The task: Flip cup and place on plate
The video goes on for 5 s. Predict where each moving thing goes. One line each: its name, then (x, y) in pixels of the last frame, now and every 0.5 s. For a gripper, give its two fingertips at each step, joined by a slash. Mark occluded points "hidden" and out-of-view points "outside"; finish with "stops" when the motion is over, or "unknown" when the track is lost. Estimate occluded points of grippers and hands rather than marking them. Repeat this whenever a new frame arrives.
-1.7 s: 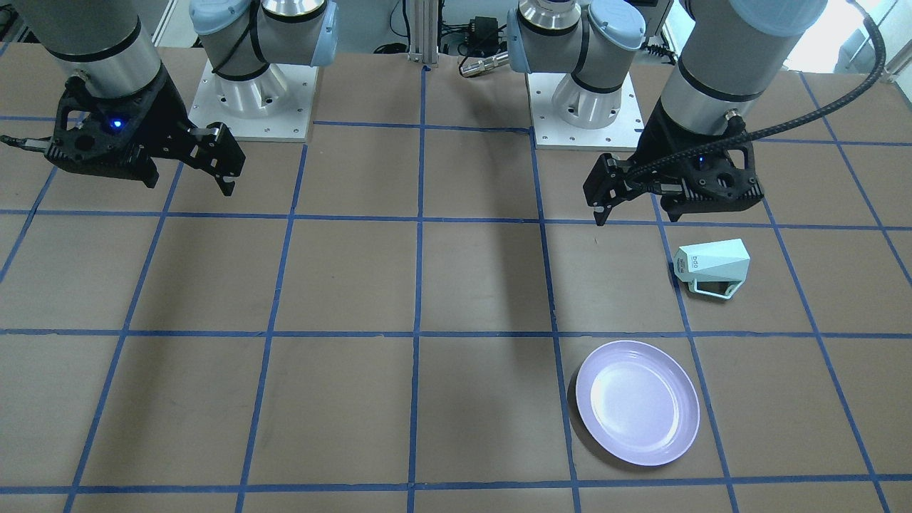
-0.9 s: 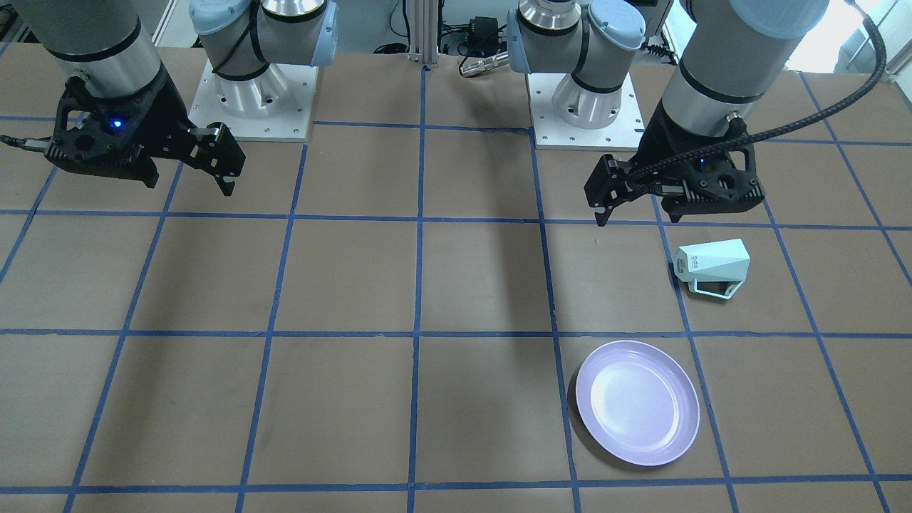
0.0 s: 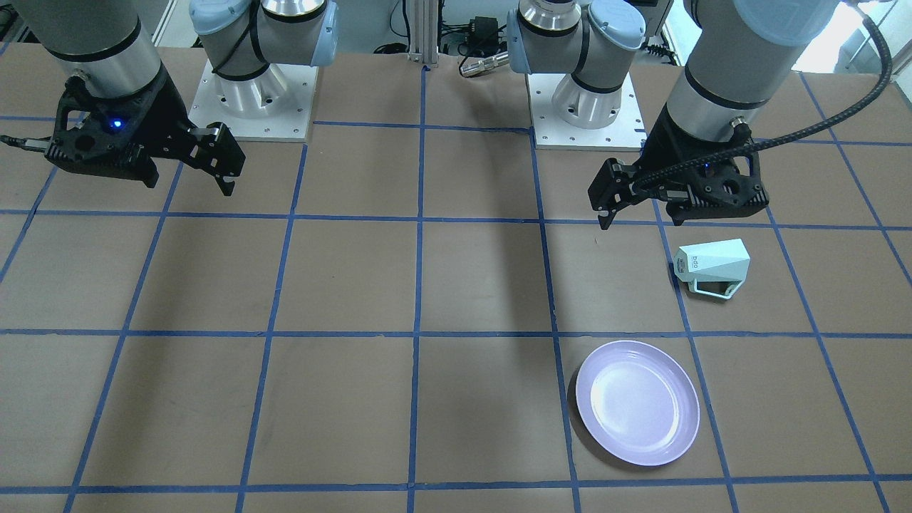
robot's left gripper: (670, 222)/(604, 225) (671, 224)/(605, 228) (674, 224)/(609, 229) (681, 225)/(617, 230) (681, 227)/(616, 232) (692, 233)/(630, 240) (736, 239)/(677, 245) (799, 234)/(746, 239) (813, 238)/(767, 239) (810, 243)/(774, 238) (788, 254)/(761, 248)

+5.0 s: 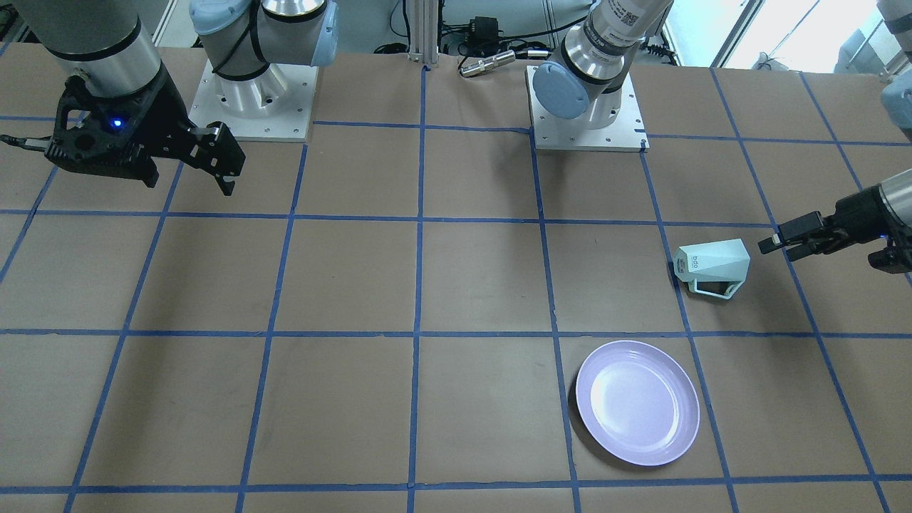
mint green faceted cup: (712, 265) (712, 265) (712, 265) (712, 265) (712, 265) (719, 266) (736, 267) (754, 269) (761, 291) (757, 335) (730, 370)
robot's left gripper: (786, 256)/(760, 249) (764, 267)/(744, 259) (748, 266)/(730, 257) (737, 265)/(721, 257) (726, 268)/(714, 261) (716, 269)/(710, 265) (726, 268)/(724, 268) (749, 268)/(748, 268) (780, 267)/(776, 267) (775, 308)/(769, 308) (707, 356)/(700, 357)

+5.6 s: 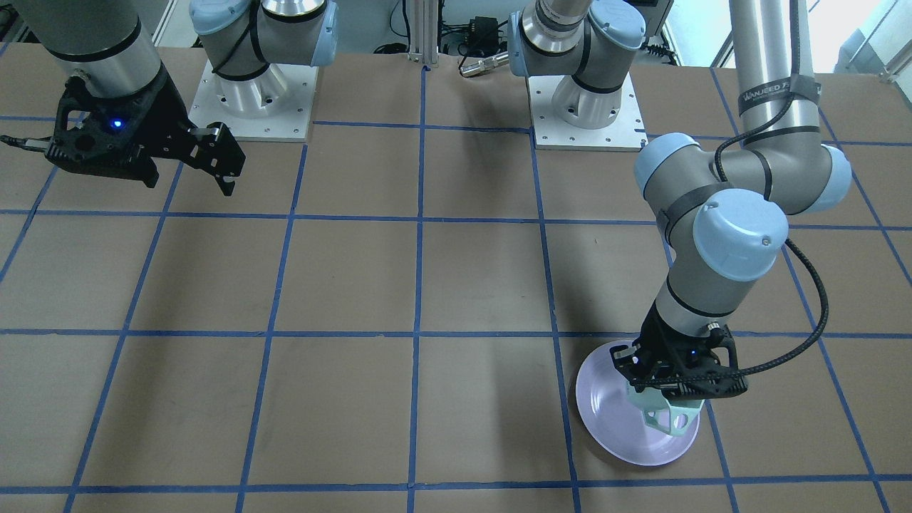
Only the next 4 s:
mint green faceted cup: (664, 403) (658, 397) (652, 391) stops
robot's left gripper: (645, 385)/(639, 386) (635, 385)/(629, 386) (635, 386)/(620, 386) (658, 376)/(603, 379) (676, 356)/(616, 360) (692, 312)/(626, 315) (684, 261)/(617, 262) (677, 232)/(611, 233) (676, 225)/(611, 226)

